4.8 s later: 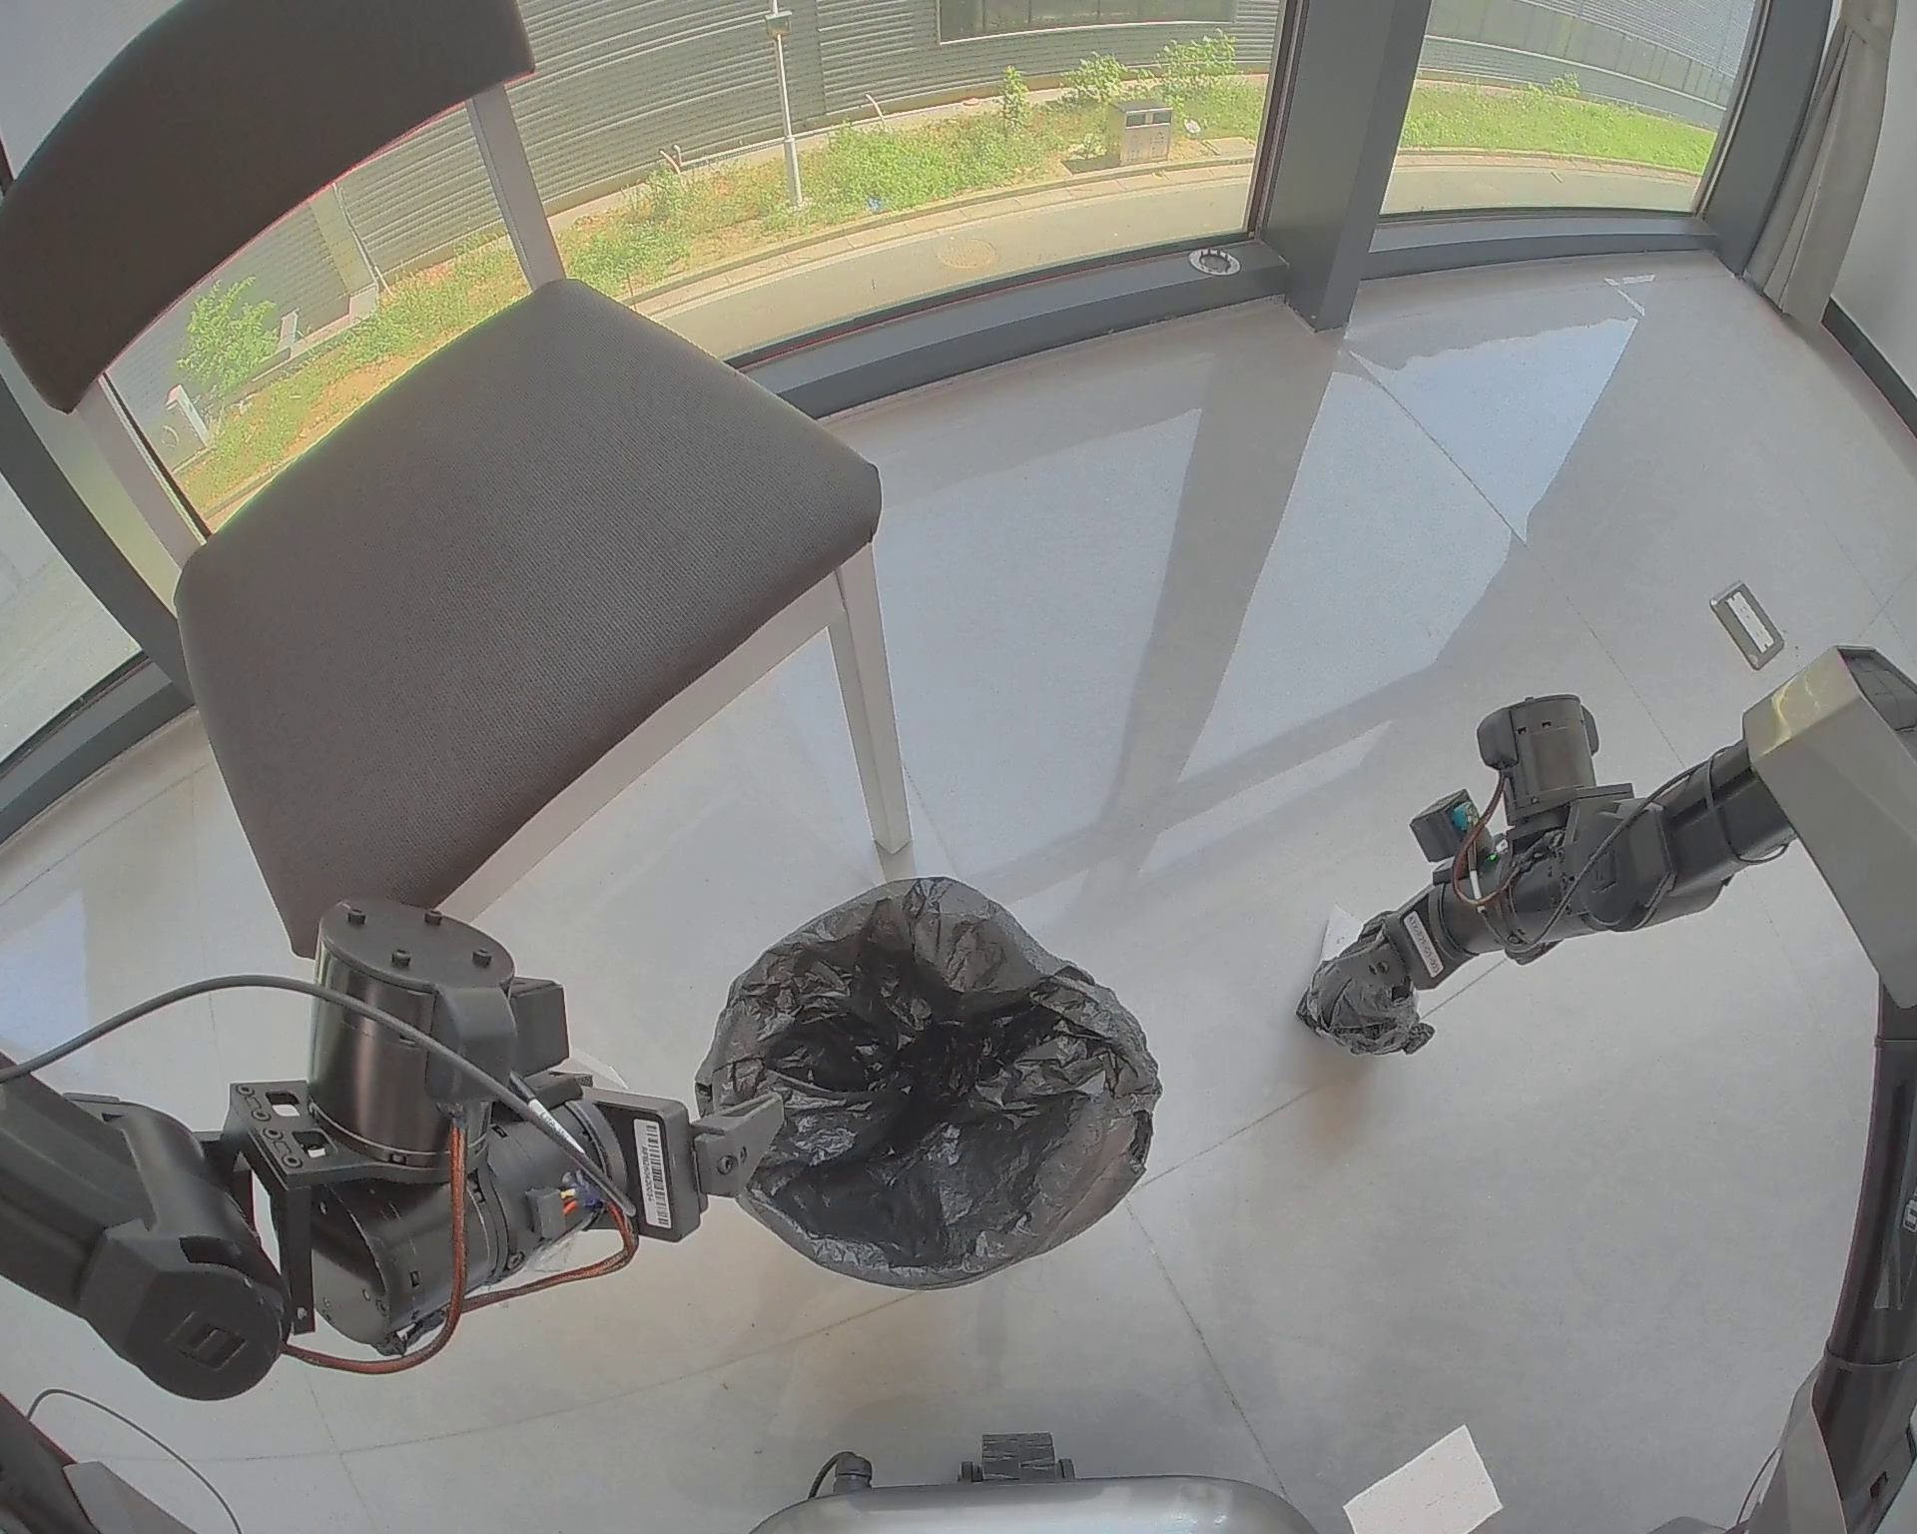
crumpled black wrapper with white label: (1363, 986) (1363, 986) (1370, 988) (1405, 929) (1354, 698) (1177, 1031) (1021, 1100) (926, 1064) (949, 1097) (882, 1142) (884, 1139)
robot's left gripper: (597, 1088)/(776, 1115) (581, 1080)/(757, 1106) (565, 1072)/(739, 1095) (563, 1077)/(737, 1102) (584, 1072)/(761, 1109) (589, 1060)/(767, 1098) (577, 1033)/(755, 1080) (563, 1026)/(739, 1071) (555, 1017)/(731, 1060) (556, 1018)/(733, 1061) (583, 1070)/(759, 1151)
robot's right gripper: (1344, 969)/(1436, 901) (1348, 977)/(1435, 919) (1364, 969)/(1378, 959) (1399, 888)/(1404, 885) (1337, 658)/(1344, 653) (1163, 1016)/(1169, 1006) (998, 1083)/(1004, 1074) (891, 1051)/(897, 1043) (878, 1102)/(927, 1040) (880, 1116)/(982, 1001) (1050, 1063)/(1184, 952)

